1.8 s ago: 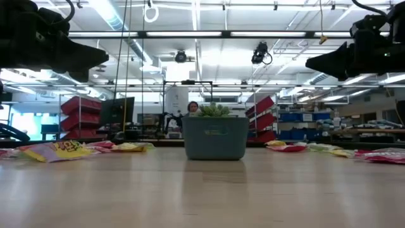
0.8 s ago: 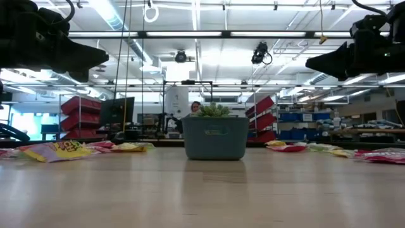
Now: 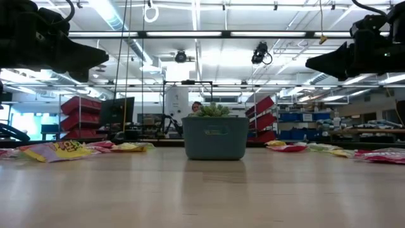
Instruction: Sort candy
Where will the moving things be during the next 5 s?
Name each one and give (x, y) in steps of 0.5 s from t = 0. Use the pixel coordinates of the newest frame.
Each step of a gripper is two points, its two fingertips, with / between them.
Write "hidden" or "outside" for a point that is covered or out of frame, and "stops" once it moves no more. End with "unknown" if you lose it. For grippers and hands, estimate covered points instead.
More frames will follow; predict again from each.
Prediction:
red candy packet: (287, 148) (287, 148) (287, 148) (287, 148) (287, 148) (287, 148) (288, 148) (259, 126) (222, 98) (215, 129) (215, 146)
robot's left gripper: (108, 58)/(105, 55) (108, 58)/(105, 55) (108, 58)/(105, 55) (109, 53)/(106, 50) (109, 48)/(106, 44) (109, 54)/(106, 50) (109, 56)/(107, 53) (110, 59)/(109, 55) (111, 61)/(110, 57) stops
robot's right gripper: (307, 63)/(306, 65) (307, 54)/(307, 57) (304, 47)/(304, 50) (285, 55)/(285, 55) (274, 101)/(276, 102) (285, 138)/(286, 137) (291, 150)/(292, 149) (267, 124)/(267, 124) (223, 94)/(223, 94) (208, 128)/(208, 128) (212, 142)/(213, 142)

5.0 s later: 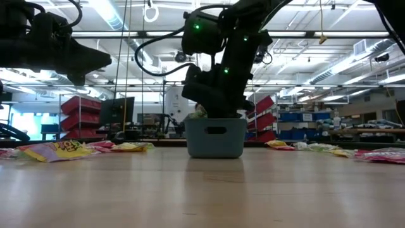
robot's right gripper: (212, 142)/(213, 142) (196, 99)/(203, 102) (243, 90)/(243, 90) (274, 130)/(276, 128) (287, 144)/(291, 142) (288, 149)/(292, 148) (287, 147)/(287, 147) (275, 134)/(276, 134) (283, 145)/(287, 144) (287, 149)/(289, 149) (274, 141)/(274, 141)

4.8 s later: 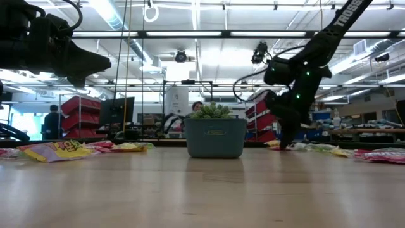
red candy packet: (280, 148) (271, 146) (270, 149) (270, 149) (271, 149) (271, 149) (267, 143) (257, 130) (217, 103) (216, 132) hidden
robot's right gripper: (281, 147)/(281, 147) (272, 139)/(272, 139) (269, 139)/(273, 139) (269, 150)/(272, 148) (260, 120)/(260, 120) (277, 148)/(278, 146) (274, 152)/(274, 152) (263, 119)/(263, 119) (230, 92)/(230, 92) (226, 126)/(226, 126) (222, 108)/(225, 110)

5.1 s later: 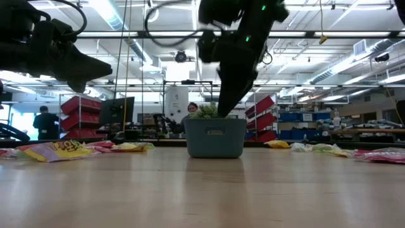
red and white candy packet: (385, 156) (385, 156) (385, 156) (385, 156) (384, 156) (382, 155) (378, 156) (378, 156) (375, 156) (372, 155) (362, 157)
robot's left gripper: (111, 73)/(109, 70) (112, 83)/(110, 80) (112, 83)/(111, 80) (112, 83)/(111, 80) (112, 85)/(110, 82) (111, 85)/(110, 82) (111, 85)/(110, 82) (111, 86)/(110, 82) (111, 89)/(110, 85) stops
robot's right gripper: (221, 116)/(223, 116) (212, 141)/(212, 141) (226, 88)/(227, 90) (321, 111)/(317, 111) (363, 142)/(359, 141) (364, 159)/(363, 158) (330, 141)/(330, 141) (349, 142)/(345, 141) (353, 153)/(347, 156) (348, 152)/(348, 152) (292, 119)/(292, 119)

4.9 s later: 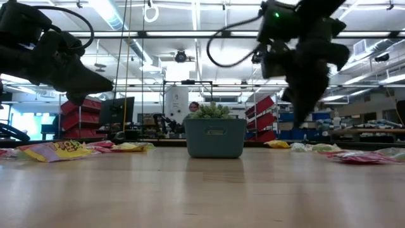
red and white candy packet: (362, 157) (361, 157) (352, 153) (298, 124) (234, 106) (221, 125) (218, 136) (218, 137) stops
robot's left gripper: (111, 90)/(110, 86) (111, 90)/(110, 86) (111, 93)/(110, 90) (111, 94)/(110, 91) (111, 95)/(110, 91) (111, 96)/(110, 93) (111, 96)/(110, 93) (111, 96)/(110, 93) (111, 96)/(110, 93) (115, 84)/(114, 80) (121, 89)/(120, 86)
robot's right gripper: (296, 125)/(296, 125) (337, 120)/(326, 123) (358, 165)/(335, 158) (307, 143)/(305, 143) (220, 96)/(220, 96) (214, 131)/(215, 130) (212, 118)/(214, 118) (211, 125)/(211, 125) (214, 133)/(214, 133) (230, 88)/(230, 88) (338, 74)/(338, 74)

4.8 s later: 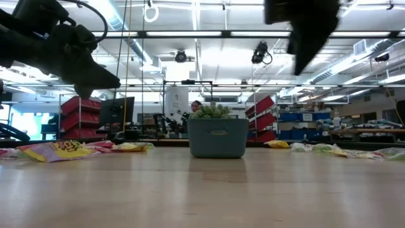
pink candy packet: hidden hidden hidden hidden hidden hidden (271, 96) (221, 112) (217, 131) (217, 133) (218, 135)
robot's left gripper: (120, 86)/(119, 82) (124, 91)/(123, 88) (124, 94)/(123, 90) (124, 95)/(123, 91) (124, 95)/(123, 91) (124, 95)/(123, 91) (124, 95)/(123, 91) (122, 97)/(121, 94) (122, 97)/(121, 95) (122, 93)/(121, 90) (118, 95)/(118, 95)
robot's right gripper: (300, 74)/(300, 74) outside outside outside outside (383, 120)/(383, 120) (242, 60)/(242, 60) (213, 102)/(213, 102) (213, 118)/(215, 120) (218, 101)/(221, 105) (210, 128)/(210, 128)

